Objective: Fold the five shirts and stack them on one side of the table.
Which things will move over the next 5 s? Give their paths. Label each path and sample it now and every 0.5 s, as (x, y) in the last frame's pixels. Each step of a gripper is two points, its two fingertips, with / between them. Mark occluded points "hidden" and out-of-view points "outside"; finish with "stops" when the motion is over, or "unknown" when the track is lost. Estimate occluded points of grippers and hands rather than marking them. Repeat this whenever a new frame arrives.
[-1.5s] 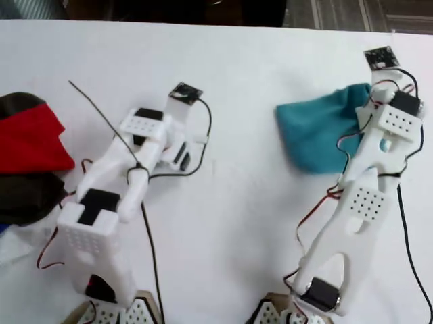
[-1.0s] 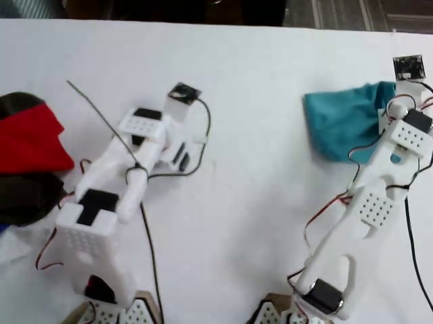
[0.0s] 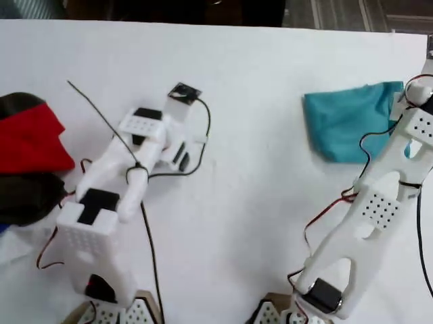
red shirt: (26, 142) (26, 142) (26, 142) (43, 134) (85, 114) (127, 94) (178, 120) (174, 137) (163, 142) stops
left gripper: (169, 167)/(180, 171) outside outside outside outside (116, 59)/(122, 61) (166, 89)/(172, 92) (139, 108)/(149, 111) (84, 105)/(104, 105) (111, 118)/(133, 122) (159, 136)/(179, 146)
right gripper: (398, 114)/(417, 119) (379, 135)/(397, 137) (359, 156)/(377, 156) (349, 173)/(366, 172) (353, 185)/(369, 184) (357, 197)/(371, 197) (363, 203)/(376, 203) (363, 202)/(376, 202) (345, 202)/(358, 201) (345, 196)/(358, 195) (350, 188)/(364, 189)

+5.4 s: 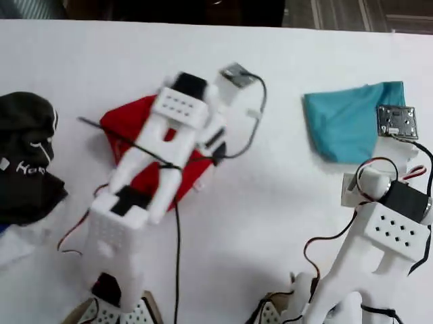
red shirt: (161, 142) (161, 142) (161, 142) (161, 142) (161, 142) (161, 142) (161, 142) (161, 142) (162, 142) (162, 137) (161, 129)
left gripper: (198, 150)/(216, 165) (201, 157)/(219, 171) (206, 151)/(220, 159) (206, 151)/(224, 163) (210, 143)/(215, 146) (209, 144)/(217, 149) (205, 153)/(222, 167) (206, 151)/(223, 165) (212, 157)/(223, 166) (207, 141)/(215, 146) (195, 108)/(201, 112)
right gripper: (354, 182)/(368, 184) (354, 185)/(367, 186) (349, 192)/(363, 194) (348, 193)/(362, 194) (348, 193)/(362, 194) (348, 193)/(362, 194) (348, 193)/(362, 194) (348, 193)/(362, 194) (348, 193)/(362, 194) (336, 194)/(350, 195) (317, 196)/(331, 195)

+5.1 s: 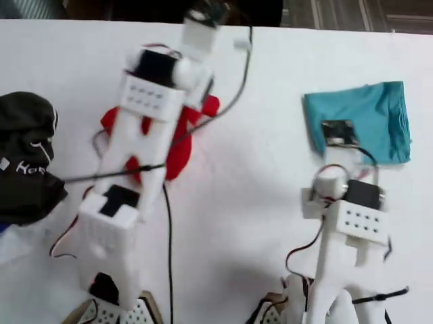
red shirt: (161, 128) (150, 119) (132, 115) (134, 112) (148, 109) (161, 115) (170, 133) (175, 157) stops
left gripper: (192, 102)/(198, 105) (116, 71)/(123, 72) (66, 70)/(72, 69) (56, 69)/(63, 67) (73, 67)/(80, 66) (79, 74)/(87, 73) (69, 95)/(76, 93) (66, 139)/(73, 138) (70, 146)/(77, 145) (74, 153)/(82, 152) (74, 153)/(82, 152)
right gripper: (313, 196)/(327, 195) (227, 171)/(243, 164) (163, 170)/(180, 160) (164, 150)/(178, 141) (207, 117)/(216, 112) (230, 108)/(236, 105) (221, 134)/(227, 130) (192, 192)/(199, 188) (212, 195)/(225, 188) (233, 198)/(250, 187) (234, 209)/(250, 199)

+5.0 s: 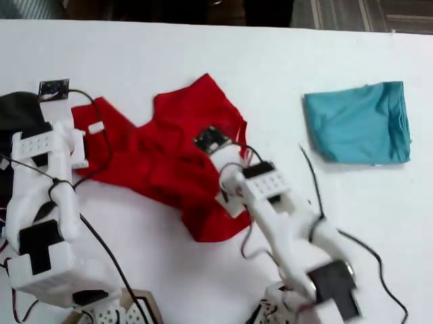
red shirt: (176, 158) (175, 151) (179, 131) (183, 130) (183, 131) (183, 131) (183, 131) (181, 129) (181, 122) (180, 108) (185, 124)
left gripper: (74, 153)/(82, 152) (73, 152)/(80, 151) (85, 137)/(93, 136) (87, 135)/(94, 134) (87, 134)/(94, 134) (87, 134)/(94, 134) (86, 134)/(94, 134) (87, 132)/(95, 132) (86, 117)/(93, 116) (71, 85)/(78, 84) (52, 91)/(61, 90)
right gripper: (234, 209)/(250, 199) (237, 165)/(244, 163) (255, 125)/(261, 122) (263, 134)/(277, 128) (233, 180)/(252, 171) (230, 188)/(249, 179) (228, 180)/(239, 175) (235, 162)/(241, 159) (261, 123)/(267, 120) (289, 81)/(296, 78) (320, 82)/(329, 79)

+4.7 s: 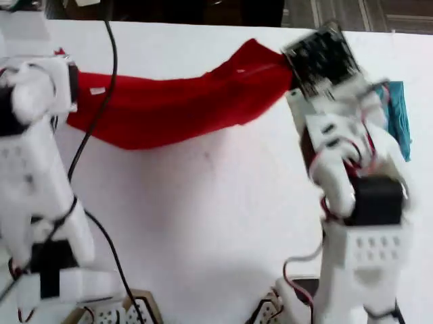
red shirt: (177, 101) (191, 140) (196, 176) (219, 206) (227, 233) (237, 229) (233, 236) (208, 180) (203, 162) (198, 144) (196, 139)
left gripper: (62, 72)/(69, 70) (46, 104)/(55, 104) (39, 134)/(49, 135) (29, 154)/(40, 153) (14, 168)/(25, 165) (31, 164)/(43, 162) (14, 186)/(26, 184) (12, 129)/(23, 128) (45, 105)/(55, 105) (78, 82)/(87, 81) (98, 76)/(106, 76)
right gripper: (296, 66)/(304, 63) (335, 92)/(346, 89) (353, 153)/(368, 150) (391, 194)/(411, 190) (411, 222)/(430, 217) (409, 219)/(432, 213) (407, 220)/(432, 214) (369, 82)/(388, 74) (334, 71)/(347, 66) (298, 61)/(307, 57) (277, 61)/(283, 59)

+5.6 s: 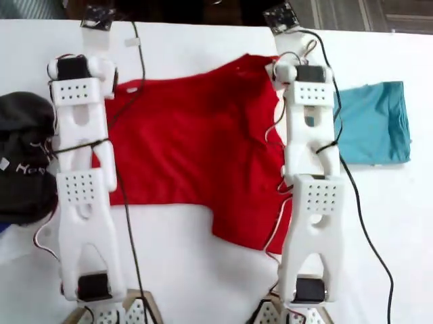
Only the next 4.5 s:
red shirt: (198, 147) (199, 154) (201, 161) (202, 170) (202, 176) (203, 178) (202, 170) (201, 157) (200, 148) (201, 152)
left gripper: (104, 95)/(111, 95) (101, 111)/(108, 112) (95, 130)/(101, 132) (89, 159)/(95, 162) (89, 182)/(96, 185) (94, 192)/(101, 195) (97, 169)/(104, 171) (99, 125)/(106, 126) (101, 92)/(108, 92) (100, 102)/(108, 103)
right gripper: (279, 74)/(285, 72) (283, 86)/(290, 84) (291, 112)/(297, 109) (294, 168)/(300, 165) (295, 209)/(301, 206) (294, 224)/(300, 221) (292, 192)/(299, 189) (292, 128)/(298, 125) (292, 78)/(298, 76) (295, 85)/(304, 82)

